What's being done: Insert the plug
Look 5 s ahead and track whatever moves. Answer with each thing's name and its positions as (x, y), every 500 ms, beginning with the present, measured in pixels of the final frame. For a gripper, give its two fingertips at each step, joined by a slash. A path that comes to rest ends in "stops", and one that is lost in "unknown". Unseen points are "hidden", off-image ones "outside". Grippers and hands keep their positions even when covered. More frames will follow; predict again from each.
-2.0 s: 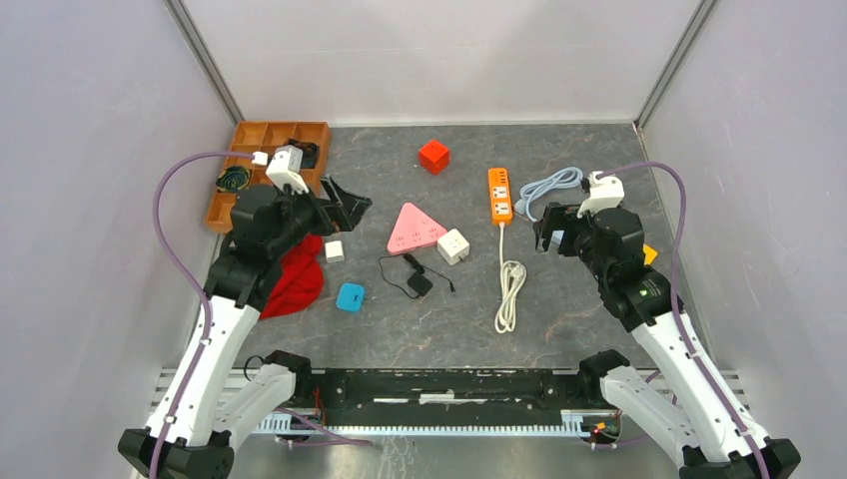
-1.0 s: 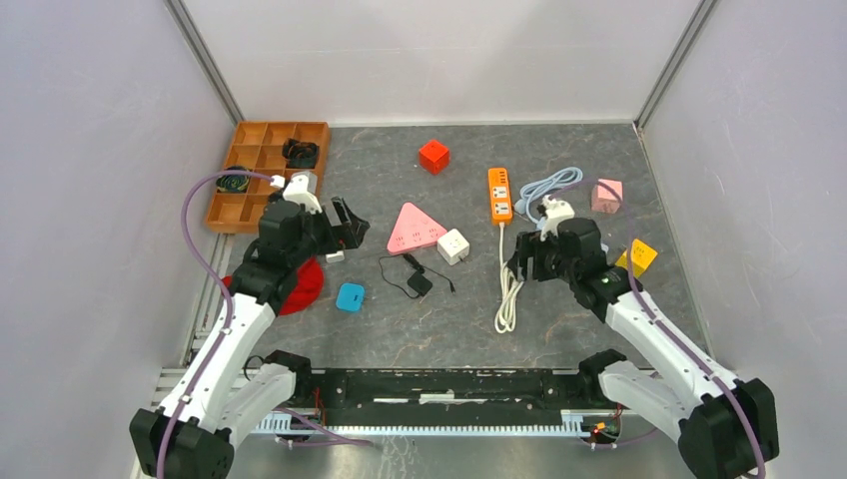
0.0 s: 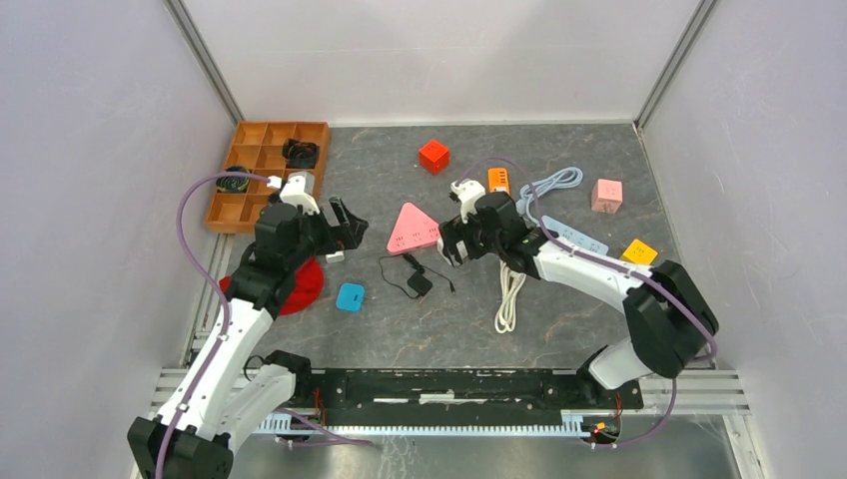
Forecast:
white cube plug adapter: (453, 246) (453, 246) (441, 231) (428, 215) (410, 198) (408, 189) (413, 194) (417, 204) (425, 216) stops
robot's left gripper: (333, 226)/(365, 222) (333, 226)/(365, 222) (335, 227)/(368, 223) (346, 217)/(376, 215) (383, 218)/(412, 220) (389, 208)/(420, 206) (399, 206)/(429, 205) (408, 218)/(431, 223) (413, 226)/(432, 235) (406, 225)/(436, 237) (411, 216)/(441, 227)
robot's right gripper: (445, 250)/(473, 232) (442, 253)/(467, 236) (448, 251)/(466, 238) (428, 219)/(447, 216) (411, 201)/(424, 207) (411, 195)/(420, 203) (414, 194)/(421, 204) (420, 212)/(427, 221) (427, 225)/(432, 233) (429, 225)/(434, 234) (428, 218)/(432, 229)

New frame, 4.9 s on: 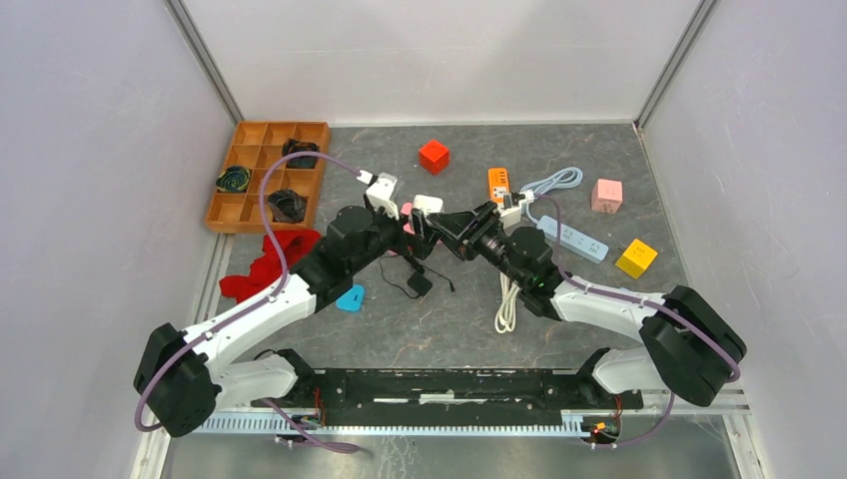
white cube plug adapter: (426, 212) (422, 212) (421, 217) (425, 232) (427, 237) (428, 239) (445, 226) stops
robot's left gripper: (410, 216)/(441, 228) (417, 228)/(432, 234) (413, 229)/(426, 238) (411, 239)/(424, 251) (414, 244)/(425, 257) (405, 239)/(426, 261) (387, 223)/(417, 238) (361, 221)/(386, 213) (373, 226)/(393, 216) (380, 237)/(397, 227) (380, 240)/(397, 231)
robot's right gripper: (428, 218)/(432, 229) (426, 223)/(433, 232) (425, 239)/(439, 242) (431, 212)/(443, 206) (425, 233)/(436, 232) (428, 241)/(435, 242) (441, 224)/(456, 223) (437, 228)/(457, 220) stops

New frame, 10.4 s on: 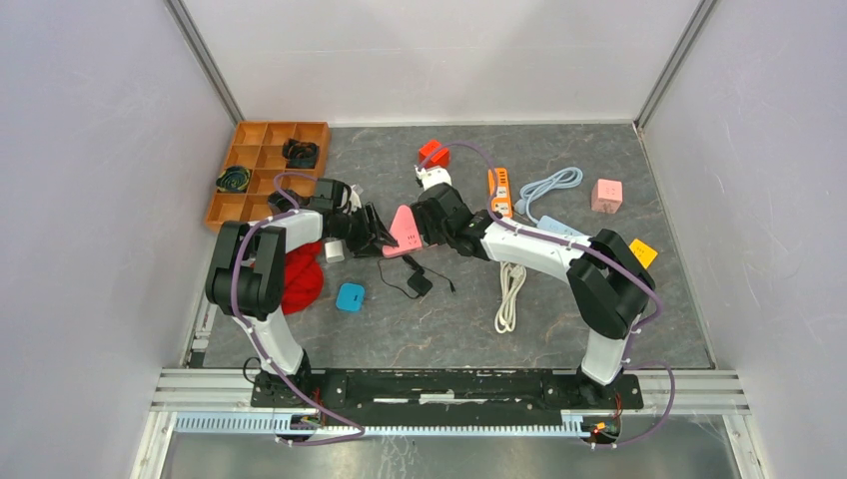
robot's right gripper: (424, 231)/(446, 223) (424, 234)/(447, 227) (427, 232)/(450, 226) (426, 231)/(449, 225) (425, 231)/(448, 225) (422, 228)/(444, 221) (420, 227)/(442, 220) (420, 233)/(442, 227) (421, 229)/(443, 222) (430, 230)/(459, 219) (464, 207)/(502, 201)

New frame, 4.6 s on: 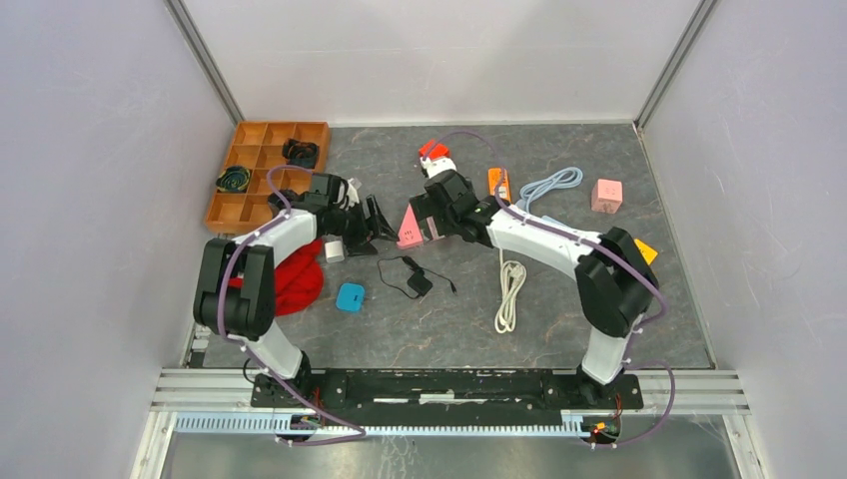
red cube plug adapter: (434, 156) (434, 156) (434, 156) (434, 157) (434, 157) (435, 156) (435, 155) (427, 181) (411, 218) (404, 221) (405, 224)
robot's left gripper: (379, 251)/(399, 239) (368, 243)/(397, 237) (344, 250)/(377, 244) (345, 255)/(376, 250) (347, 258)/(378, 253) (347, 257)/(377, 252) (344, 243)/(373, 239) (358, 215)/(386, 223) (385, 216)/(409, 244) (383, 215)/(408, 240) (391, 219)/(408, 238)
robot's right gripper: (427, 226)/(461, 213) (490, 200)/(530, 197) (463, 172)/(498, 161) (422, 154)/(449, 138) (423, 161)/(446, 146) (426, 164)/(442, 153) (435, 160)/(453, 150) (435, 188)/(452, 183) (418, 216)/(430, 218) (413, 218)/(424, 220) (412, 218)/(424, 221)

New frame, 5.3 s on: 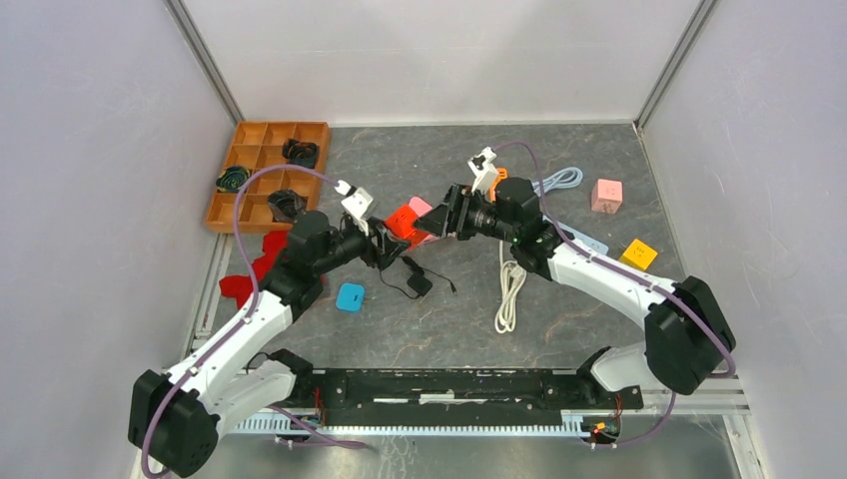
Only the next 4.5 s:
robot's left gripper: (392, 224)/(409, 240) (390, 216)/(407, 221) (398, 222)/(413, 219) (397, 228)/(411, 223) (399, 230)/(413, 226) (398, 233)/(413, 228) (359, 225)/(385, 212) (337, 243)/(363, 227) (327, 251)/(355, 237) (325, 250)/(354, 236)
robot's right gripper: (414, 223)/(430, 223) (434, 236)/(456, 212) (416, 245)/(437, 212) (403, 230)/(426, 200) (406, 238)/(424, 216) (405, 236)/(423, 217) (415, 239)/(435, 226) (402, 229)/(424, 220) stops

